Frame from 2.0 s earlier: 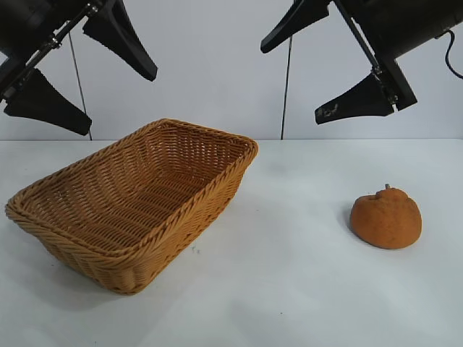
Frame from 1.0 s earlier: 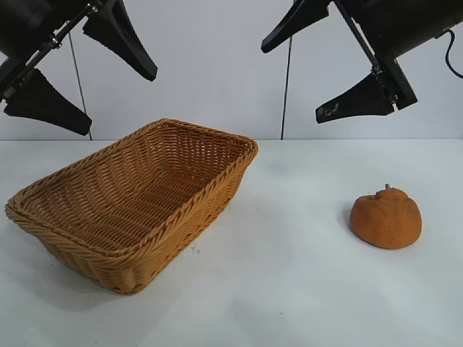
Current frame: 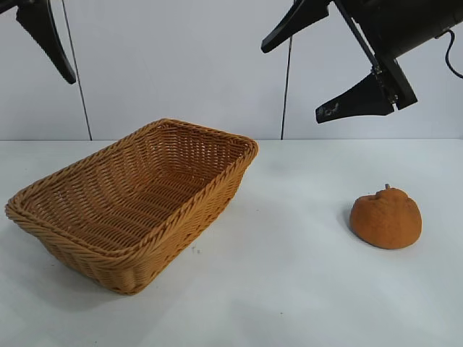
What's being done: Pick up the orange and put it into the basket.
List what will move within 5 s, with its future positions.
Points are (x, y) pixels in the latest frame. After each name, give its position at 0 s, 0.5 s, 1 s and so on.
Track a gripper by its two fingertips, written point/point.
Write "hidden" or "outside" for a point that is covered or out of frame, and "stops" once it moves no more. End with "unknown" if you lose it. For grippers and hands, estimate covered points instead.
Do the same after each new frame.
brown wicker basket: (132, 205) (132, 205) (132, 205) (133, 205) (159, 200) (201, 191) (203, 200) (200, 218) stops
robot's left gripper: outside/(55, 92) outside/(38, 153) (7, 243)/(64, 203) (41, 284)/(80, 253) (67, 252)/(74, 247) (97, 204)/(103, 201) (108, 201)/(114, 200) (100, 217)/(126, 211) (83, 177)/(132, 168) (7, 86)/(58, 84) outside

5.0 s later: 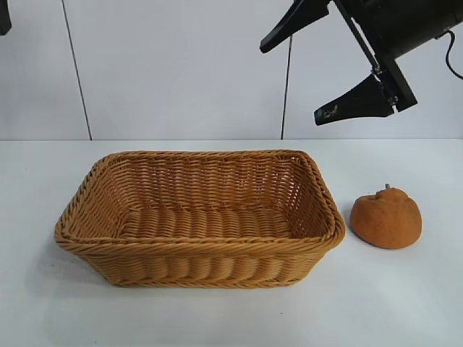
plush orange: (386, 218) (386, 218) (386, 218) (386, 218) (386, 218) (386, 218) (388, 216) (368, 178) (313, 119) (224, 95) (205, 181)
robot's right gripper: (273, 74)/(307, 118) (273, 74)/(307, 118) (273, 72)/(308, 116) (308, 64)/(350, 95) (392, 105)/(444, 121) (380, 187)/(429, 200) (386, 234)/(403, 239) (400, 168)/(403, 169) (363, 97)/(366, 98) (218, 97)/(221, 98) (198, 179)/(201, 179)

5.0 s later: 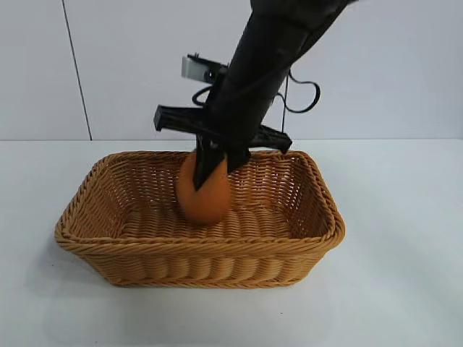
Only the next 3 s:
plush orange: (204, 188) (204, 214) (208, 213) stops
robot's right gripper: (198, 187)/(201, 188) (170, 191)/(214, 197) (181, 95)/(227, 99) (283, 82)/(324, 83) (368, 78)/(411, 84) (377, 62)/(423, 69) outside

